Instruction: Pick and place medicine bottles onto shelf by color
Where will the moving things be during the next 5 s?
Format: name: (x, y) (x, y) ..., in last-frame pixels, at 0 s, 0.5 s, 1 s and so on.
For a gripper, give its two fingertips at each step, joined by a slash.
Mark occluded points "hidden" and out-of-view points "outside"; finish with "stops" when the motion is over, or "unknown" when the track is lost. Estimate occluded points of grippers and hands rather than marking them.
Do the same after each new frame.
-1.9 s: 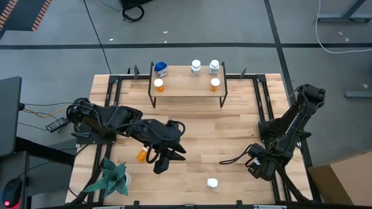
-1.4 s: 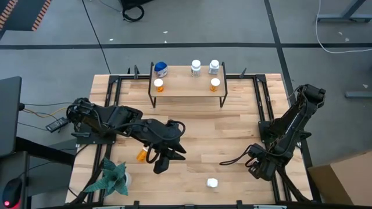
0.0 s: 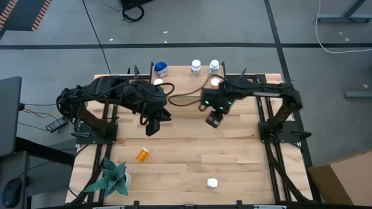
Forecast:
robot's left gripper: (171, 116)/(171, 119) (168, 115)/(169, 118) (169, 114)/(169, 117) (175, 108)/(176, 111) (179, 107)/(180, 111) (179, 109)/(180, 112) (179, 109)/(180, 113) (179, 109)/(180, 113) (179, 109)/(180, 113) (176, 106)/(177, 110) (179, 83)/(183, 91)
robot's right gripper: (216, 119)/(219, 114) (199, 101)/(204, 96) (203, 87)/(208, 83) (200, 86)/(205, 81) (199, 86)/(204, 82) (200, 87)/(205, 82) (200, 87)/(205, 82) (200, 87)/(205, 82) (200, 86)/(205, 81) (203, 90)/(208, 84) (210, 90)/(217, 85)

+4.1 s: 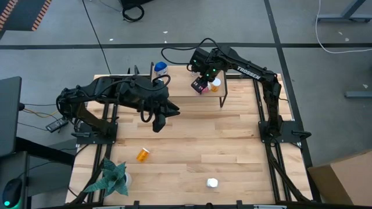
pink bottle with white cap: (204, 89) (204, 89) (204, 89) (204, 89) (204, 89) (205, 91) (203, 91) (205, 73) (207, 72) stops
robot's left gripper: (179, 109)/(180, 113) (175, 103)/(176, 108) (186, 82)/(189, 91) (200, 88)/(203, 97) (202, 86)/(205, 94) (202, 88)/(205, 95) (200, 89)/(203, 94) (202, 73)/(205, 79) (207, 70)/(210, 75) stops
robot's right gripper: (200, 85)/(204, 81) (204, 89)/(209, 84) (213, 91)/(221, 86) (217, 100)/(224, 95) (216, 102)/(224, 97) (216, 102)/(223, 97) (217, 100)/(224, 94) (220, 83)/(228, 78) (216, 69)/(222, 68) (213, 69)/(219, 69) (211, 67)/(215, 67)

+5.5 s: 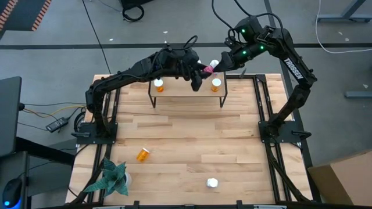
pink bottle with white cap: (209, 70) (209, 70) (209, 71) (210, 72) (210, 73) (210, 73) (209, 72) (208, 71) (201, 74) (197, 85) hidden
robot's left gripper: (208, 68)/(211, 74) (208, 69)/(211, 74) (208, 69)/(211, 75) (208, 69)/(211, 75) (208, 70)/(211, 75) (208, 69)/(211, 75) (207, 68)/(210, 73) (204, 66)/(208, 73) (194, 68)/(199, 78) (172, 71)/(179, 81) (168, 72)/(174, 82)
robot's right gripper: (212, 71)/(217, 72) (212, 70)/(217, 70) (212, 69)/(216, 68) (211, 68)/(214, 68) (212, 71)/(216, 71) (212, 71)/(216, 71) (211, 71)/(214, 71) (209, 72)/(212, 70) (203, 74)/(207, 72) (199, 82)/(204, 78) (201, 84)/(205, 79)

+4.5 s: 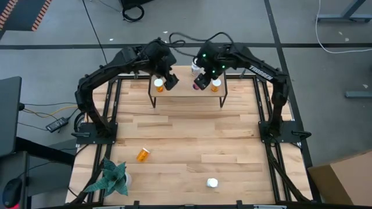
robot's left gripper: (172, 71)/(179, 81) (168, 72)/(174, 82) (159, 69)/(166, 79) (150, 66)/(158, 76) (149, 67)/(157, 76) (149, 67)/(157, 76) (150, 68)/(158, 78) (154, 75)/(161, 85) (156, 104)/(159, 117) (189, 134)/(187, 149) (207, 173)/(204, 188)
robot's right gripper: (199, 82)/(204, 78) (201, 84)/(205, 79) (202, 86)/(205, 80) (198, 87)/(202, 81) (196, 87)/(200, 81) (195, 86)/(200, 80) (198, 83)/(203, 77) (201, 91)/(206, 83) (201, 128)/(205, 118) (218, 166)/(222, 154) (243, 193)/(247, 181)

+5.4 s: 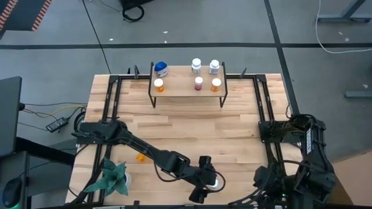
robot's left gripper: (217, 175)/(215, 191) (215, 176)/(214, 191) (217, 177)/(215, 191) (217, 172)/(215, 186) (216, 173)/(215, 187) (216, 175)/(216, 186) (217, 177)/(217, 185) (215, 171)/(215, 179) (207, 142)/(208, 150) (193, 99)/(197, 106) (182, 74)/(186, 80)
robot's right gripper: (250, 198)/(254, 186) (248, 197)/(252, 185) (247, 196)/(251, 184) (247, 195)/(251, 184) (247, 195)/(251, 184) (247, 195)/(251, 184) (247, 195)/(251, 184) (247, 195)/(251, 184) (245, 193)/(249, 182) (228, 176)/(233, 166) (213, 137)/(221, 128)

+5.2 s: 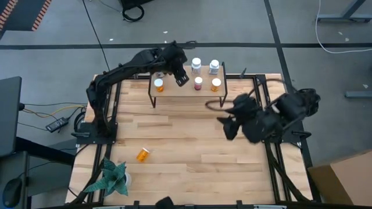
robot's left gripper: (180, 66)/(185, 73) (182, 64)/(184, 71) (182, 64)/(183, 71) (183, 66)/(184, 73) (183, 65)/(183, 71) (182, 63)/(182, 70) (182, 61)/(183, 70) (183, 58)/(184, 67) (177, 69)/(179, 78) (173, 90)/(175, 98) (175, 108)/(179, 116)
robot's right gripper: (217, 121)/(224, 113) (220, 107)/(228, 100) (219, 103)/(227, 96) (219, 100)/(227, 94) (219, 102)/(227, 95) (219, 102)/(227, 95) (219, 102)/(227, 95) (219, 102)/(227, 95) (219, 102)/(227, 95) (220, 109)/(227, 101) (223, 121)/(230, 112)

